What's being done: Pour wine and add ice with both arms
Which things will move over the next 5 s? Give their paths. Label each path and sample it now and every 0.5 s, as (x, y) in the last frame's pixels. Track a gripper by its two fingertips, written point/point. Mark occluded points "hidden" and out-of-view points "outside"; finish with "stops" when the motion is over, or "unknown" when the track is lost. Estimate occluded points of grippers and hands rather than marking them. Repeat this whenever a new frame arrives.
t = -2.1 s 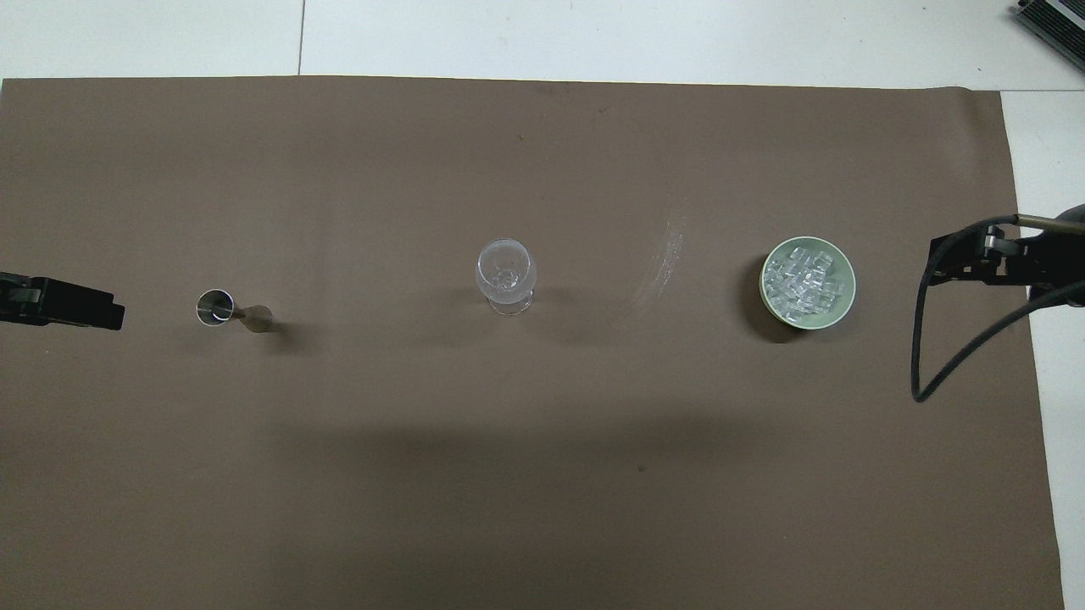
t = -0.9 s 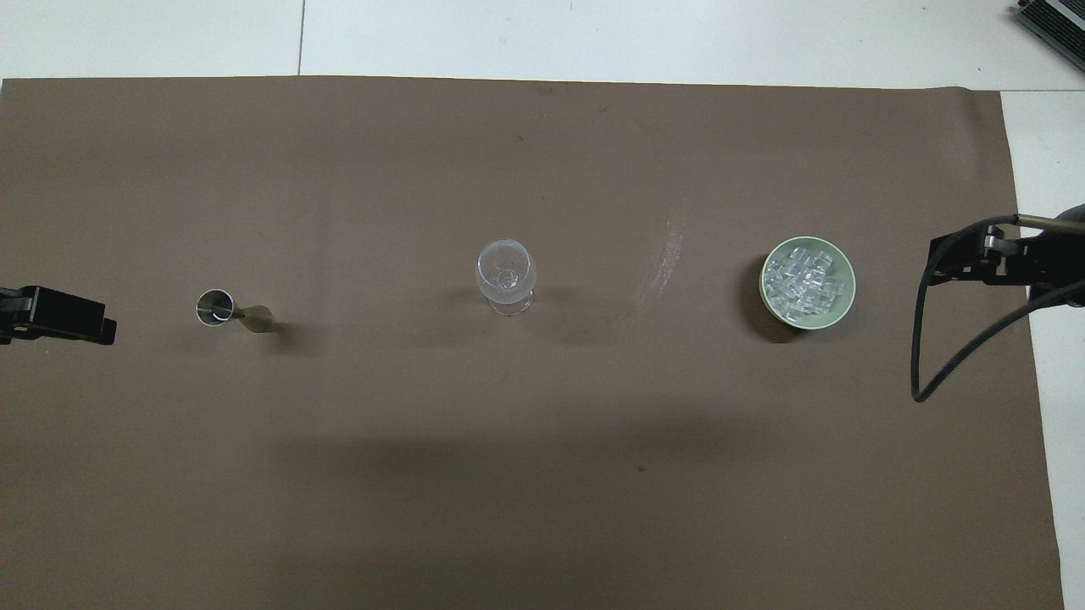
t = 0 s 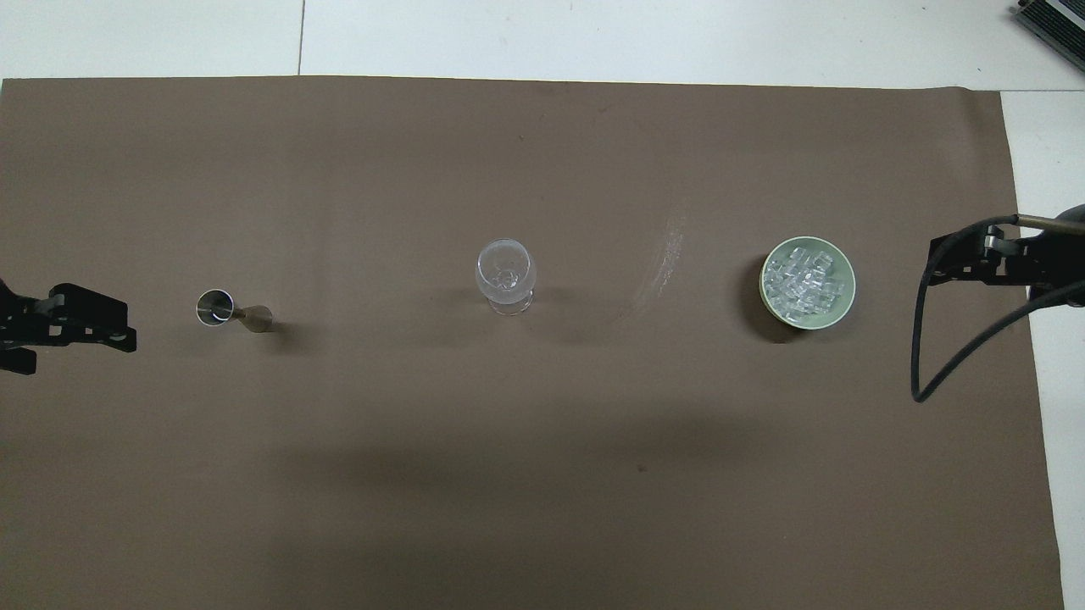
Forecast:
robot's left gripper: (130, 336)/(37, 358) (143, 317)/(68, 364) (130, 297)/(84, 365) (157, 276)/(134, 345) (169, 276)/(158, 345) (191, 271)/(189, 334) (208, 273)/(212, 332) (223, 272)/(227, 331) (231, 275)/(235, 333) (235, 279)/(238, 330) (240, 286)/(242, 324)

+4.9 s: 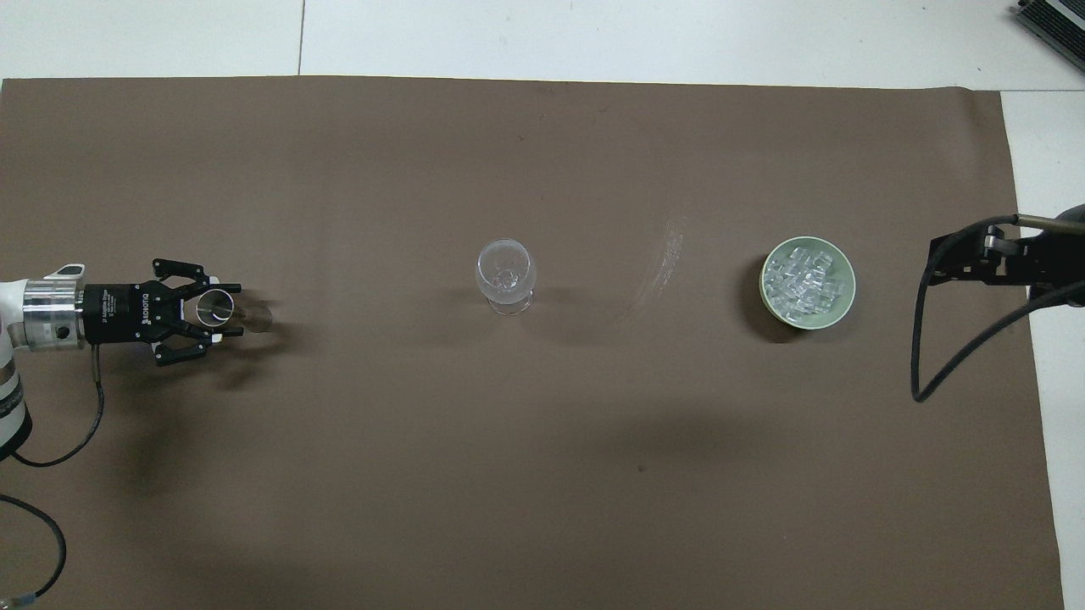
steel jigger: (234, 312) (234, 308) (236, 308) (241, 302) (254, 288) (316, 271) (354, 258) (391, 248) (432, 252) (449, 246) (457, 235)
robot's left gripper: (240, 285)/(242, 324) (245, 297)/(246, 313) (246, 300)/(247, 313) (253, 296)/(253, 311) (271, 278)/(270, 293) (329, 262)/(329, 278) (365, 251)/(365, 267) (401, 242)/(402, 259) (437, 251)/(438, 268) (446, 240)/(447, 258) (449, 221)/(451, 238)

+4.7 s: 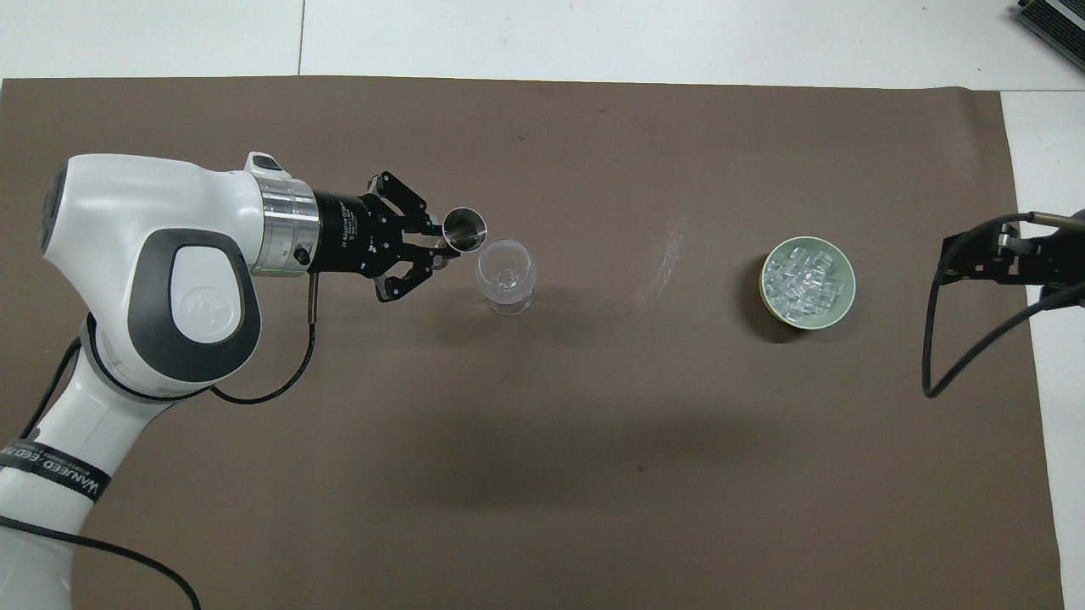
steel jigger: (456, 236) (458, 234) (464, 238) (473, 245) (475, 248) (475, 246) (477, 246) (475, 243) (473, 240) stops
robot's left gripper: (453, 230)/(454, 247) (450, 224)/(452, 242) (457, 228)/(457, 245) (470, 232)/(469, 249) (467, 234)/(464, 251) (466, 225)/(463, 242) (469, 223)/(465, 239) (464, 217)/(459, 233) stops

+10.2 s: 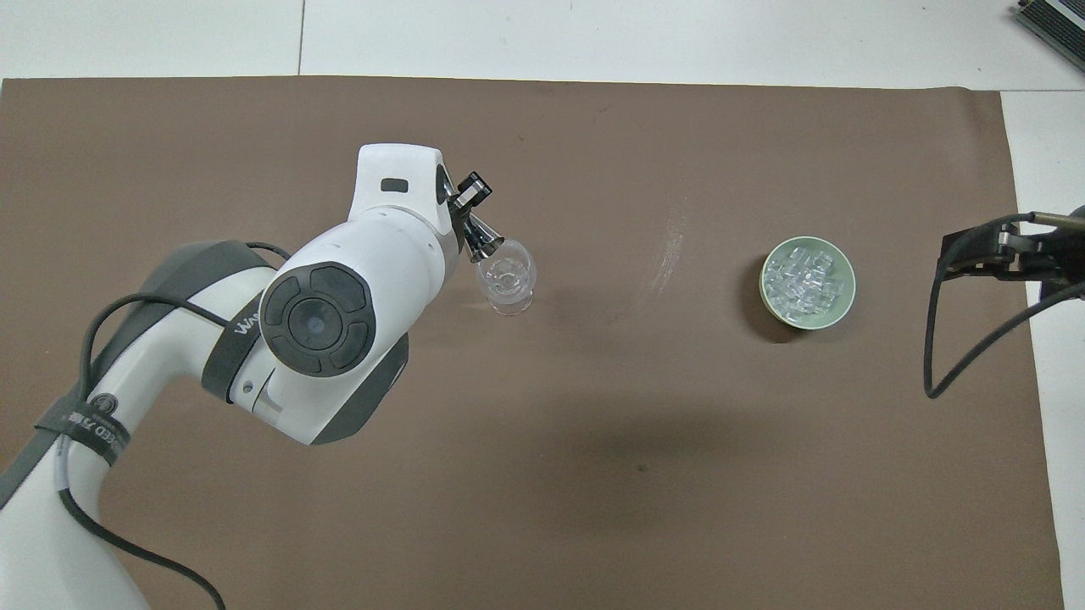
steel jigger: (470, 219) (473, 220) (484, 224) (485, 223) (489, 222) (491, 225) (490, 225) (489, 224) (485, 222) (477, 232) (461, 234)
robot's left gripper: (465, 197)/(453, 208) (468, 197)/(456, 208) (479, 202)/(467, 213) (479, 201)/(466, 212) (479, 201)/(466, 211) (481, 205)/(468, 216) (479, 205)/(466, 215) (478, 203)/(465, 214) (474, 202)/(461, 213) (469, 212)/(459, 225) (448, 214)/(445, 231)

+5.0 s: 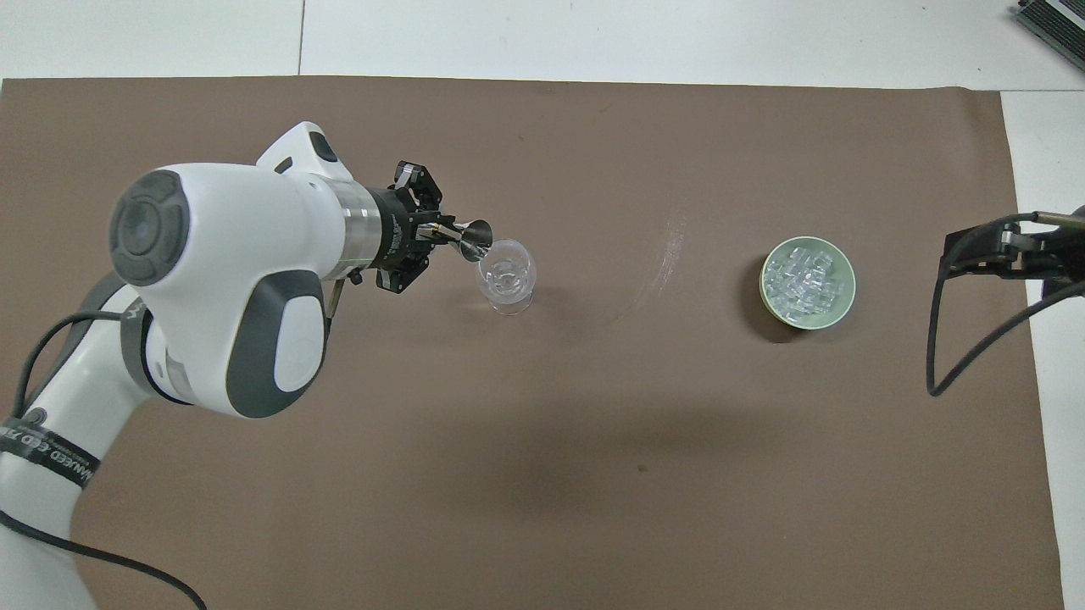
steel jigger: (461, 234) (380, 219) (292, 219) (255, 241) (217, 276) (216, 284) (216, 286) (224, 287) (230, 288) (236, 290) (239, 291)
robot's left gripper: (448, 214)/(444, 231) (382, 215)/(385, 232) (303, 215)/(306, 230) (266, 234)/(268, 249) (231, 268)/(231, 283) (237, 274)/(237, 289) (226, 273)/(227, 288) (235, 275)/(237, 289) (240, 278)/(241, 292) (248, 280)/(249, 294) (248, 279)/(250, 296)
robot's right gripper: (1044, 288)/(946, 268) (1044, 288)/(946, 268) (1043, 288)/(946, 268) (1044, 282)/(947, 263) (1023, 248)/(931, 230) (945, 236)/(867, 222) (869, 263)/(804, 255) (829, 287)/(777, 281) (818, 285)/(776, 280) (806, 284)/(785, 282) (815, 266)/(793, 264)

